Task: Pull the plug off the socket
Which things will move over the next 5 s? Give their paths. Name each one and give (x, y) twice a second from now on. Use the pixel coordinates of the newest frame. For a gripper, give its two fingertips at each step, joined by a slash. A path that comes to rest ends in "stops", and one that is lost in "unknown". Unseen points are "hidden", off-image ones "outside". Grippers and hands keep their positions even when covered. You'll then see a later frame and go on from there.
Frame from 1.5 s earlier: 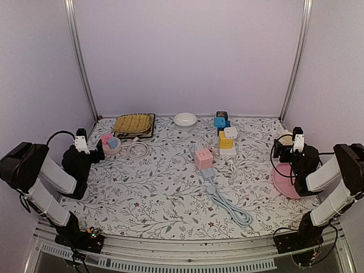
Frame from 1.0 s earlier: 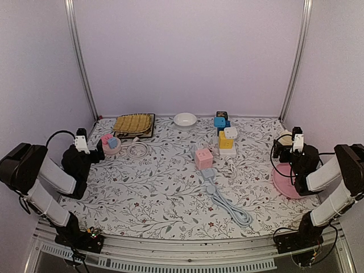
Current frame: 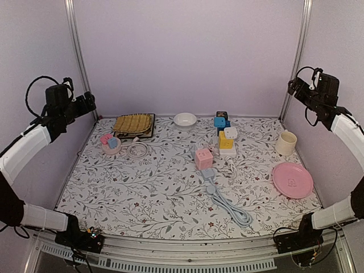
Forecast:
pink cube socket: (204, 159) (204, 159) (204, 159) (204, 159) (204, 159) (204, 159) (196, 164) (186, 172) (179, 177) stops
light blue power strip: (202, 164) (202, 164) (202, 164) (202, 164) (202, 164) (202, 164) (195, 170) (186, 178) (179, 183) stops
white charger with pink cable: (199, 148) (199, 148) (199, 148) (199, 148) (199, 148) (199, 148) (190, 154) (179, 162) (170, 168) stops
robot's left gripper: (75, 105)/(94, 97) (93, 118)/(111, 112) (114, 134)/(132, 130) (117, 138)/(134, 134) (119, 139)/(136, 135) (131, 144)/(148, 139) (144, 155)/(161, 151) (149, 162)/(166, 159) (148, 167)/(166, 164) stops
robot's right gripper: (290, 82)/(305, 94) (253, 108)/(269, 117) (205, 132)/(223, 135) (197, 151)/(216, 149) (197, 156)/(214, 154) (198, 160)/(210, 157) (185, 171)/(197, 164) (175, 182)/(186, 174) (174, 183)/(184, 175) (173, 183)/(184, 174) (173, 179)/(184, 170)

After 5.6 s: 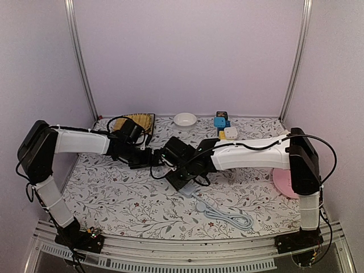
pink cube socket: (177, 176) (177, 176) (177, 176) (176, 173) (171, 164) (187, 163) (221, 163) (249, 167) (251, 168) (254, 170) (256, 171)
robot's left gripper: (146, 167)/(164, 165) (147, 167)/(164, 165) (147, 167)/(164, 165) (148, 166)/(165, 165) (148, 167)/(165, 165) (148, 166)/(166, 165) (149, 166)/(167, 165) (151, 153)/(169, 153) (150, 152)/(168, 152) (152, 151)/(170, 149) (151, 151)/(171, 148)
robot's right gripper: (171, 181)/(182, 171) (174, 177)/(186, 171) (172, 179)/(183, 170) (174, 175)/(186, 169) (168, 167)/(180, 159) (182, 163)/(195, 157) (221, 160)/(234, 160) (246, 162)/(256, 167) (248, 164)/(258, 172) (248, 162)/(262, 169) (251, 161)/(266, 167)

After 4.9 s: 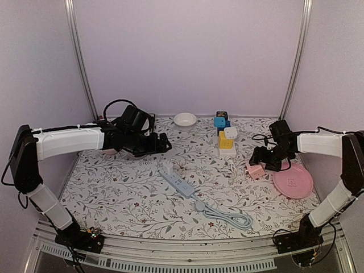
light blue power strip: (177, 183) (177, 183) (177, 183) (177, 183) (177, 183) (180, 182) (186, 178) (191, 174) (192, 176) (191, 179) (189, 181)
white charger with pink cable: (168, 168) (168, 168) (168, 168) (168, 168) (169, 168) (172, 168) (177, 165) (182, 162) (182, 163) (182, 166) (181, 168)
robot's left gripper: (152, 151)/(171, 147) (153, 156)/(174, 152) (154, 165)/(174, 158) (160, 170)/(175, 164) (167, 171)/(173, 169) (171, 168)/(177, 165) (184, 152)/(189, 148) (188, 152)/(193, 148) (181, 168)/(187, 164) stops
robot's right gripper: (250, 162)/(266, 167) (252, 157)/(268, 161) (240, 148)/(257, 149) (236, 146)/(252, 145) (232, 153)/(248, 151) (221, 157)/(235, 155) (206, 169)/(216, 167) (199, 171)/(209, 171) (197, 171)/(205, 171) (194, 176)/(195, 176) (191, 180)/(191, 180)

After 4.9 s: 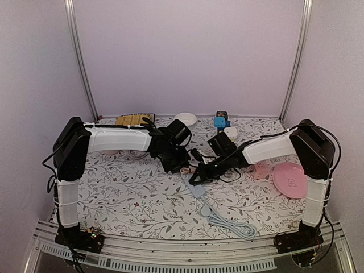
light blue power strip: (190, 181) (187, 179) (192, 173) (191, 176) (190, 179) (190, 179) (190, 179) (190, 177) stops
robot's left gripper: (181, 170)/(187, 167) (177, 169)/(182, 165) (181, 160)/(186, 156) (181, 164)/(186, 160) (180, 170)/(185, 166) (182, 169)/(187, 165) (182, 169)/(187, 165) (181, 168)/(186, 165) (179, 164)/(185, 161) (180, 165)/(186, 162) (178, 167)/(184, 164)
robot's right gripper: (191, 182)/(191, 182) (188, 177)/(188, 177) (190, 179)/(190, 179) (191, 170)/(191, 171) (192, 167)/(192, 167) (190, 174)/(190, 174) stops

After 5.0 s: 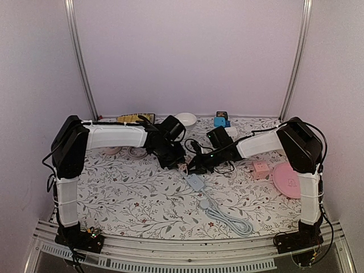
white charger with pink cable: (179, 164) (181, 163) (179, 163) (178, 161) (164, 168) (137, 180) (127, 183) stops
robot's left gripper: (178, 167)/(183, 164) (179, 165)/(185, 162) (176, 167)/(181, 163) (177, 162)/(183, 159) (167, 169)/(173, 166) (140, 181)/(145, 178) (121, 186)/(132, 176) (106, 176)/(123, 164) (112, 160)/(132, 150) (119, 161)/(138, 152) (123, 163)/(142, 153)
robot's right gripper: (188, 172)/(189, 172) (189, 170)/(189, 171) (188, 170)/(188, 170) (192, 167)/(192, 167) (202, 167)/(202, 167) (207, 150)/(209, 150) (212, 143)/(217, 143) (214, 137)/(226, 138) (221, 117)/(238, 120) (230, 128)/(240, 133) (227, 131)/(232, 135)

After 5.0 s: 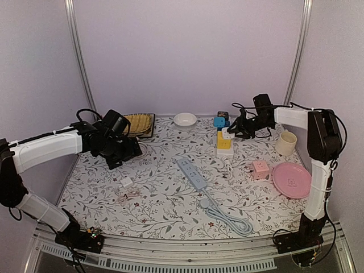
white power strip: (224, 142) (223, 141) (220, 145) (209, 164) (205, 173) stops
yellow cube socket: (224, 140) (222, 140) (220, 144) (211, 164) (208, 174) stops
white square plug adapter: (228, 133) (227, 133) (224, 136) (215, 155) (213, 165) (212, 165) (210, 165) (210, 165) (210, 160) (222, 148) (228, 142)
dark blue cube socket: (224, 127) (223, 127) (219, 130) (206, 149) (201, 157) stops
bright blue plug adapter: (219, 122) (218, 122) (215, 125) (202, 143) (197, 152) (196, 152) (196, 152) (196, 152) (196, 152) (197, 152) hidden
dark patterned cube socket: (223, 117) (224, 118) (219, 120) (201, 136) (194, 144) stops
robot's left gripper: (123, 163)/(142, 153) (129, 162)/(149, 152) (138, 159)/(157, 149) (170, 160)/(189, 153) (190, 170)/(201, 167) (193, 172)/(203, 169) (192, 175)/(204, 172) (191, 176)/(202, 173) (192, 176)/(203, 173) (193, 174)/(205, 172) (190, 165)/(203, 163)
robot's right gripper: (227, 131)/(232, 135) (226, 134)/(230, 139) (226, 134)/(228, 136) (215, 157)/(216, 159) (215, 167)/(216, 169) (214, 167)/(215, 169) (213, 166)/(214, 168) (212, 165)/(213, 168) (212, 160)/(213, 163) (221, 150)/(222, 152) (229, 141)/(231, 143)

